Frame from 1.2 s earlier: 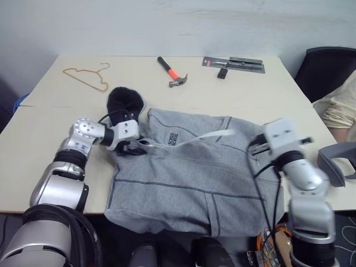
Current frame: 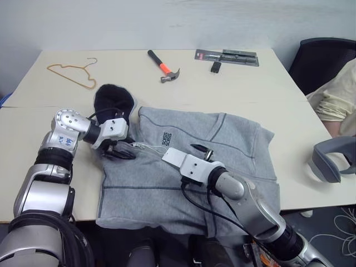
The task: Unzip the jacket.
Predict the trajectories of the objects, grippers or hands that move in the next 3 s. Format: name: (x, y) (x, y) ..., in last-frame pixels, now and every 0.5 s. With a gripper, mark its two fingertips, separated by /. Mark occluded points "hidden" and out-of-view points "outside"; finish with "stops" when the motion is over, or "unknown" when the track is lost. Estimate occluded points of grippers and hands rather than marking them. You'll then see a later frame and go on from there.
gray hooded jacket: (186, 169) (188, 169) (193, 169) (196, 168) (200, 167) (189, 168) (191, 167)
white zipper pull tag: (175, 157) (181, 149) (187, 146) hidden hidden (318, 116) (285, 151)
left gripper: (135, 142)/(136, 157) (138, 145)/(137, 159) (143, 142)/(144, 155) (143, 138)/(145, 151) (142, 137)/(144, 150) (135, 136)/(138, 149) (117, 138)/(118, 158)
right gripper: (190, 145)/(180, 160) (190, 147)/(186, 151) (223, 139)/(221, 142) (268, 131)/(266, 133) outside (324, 117)/(322, 120) (317, 140)/(308, 154)

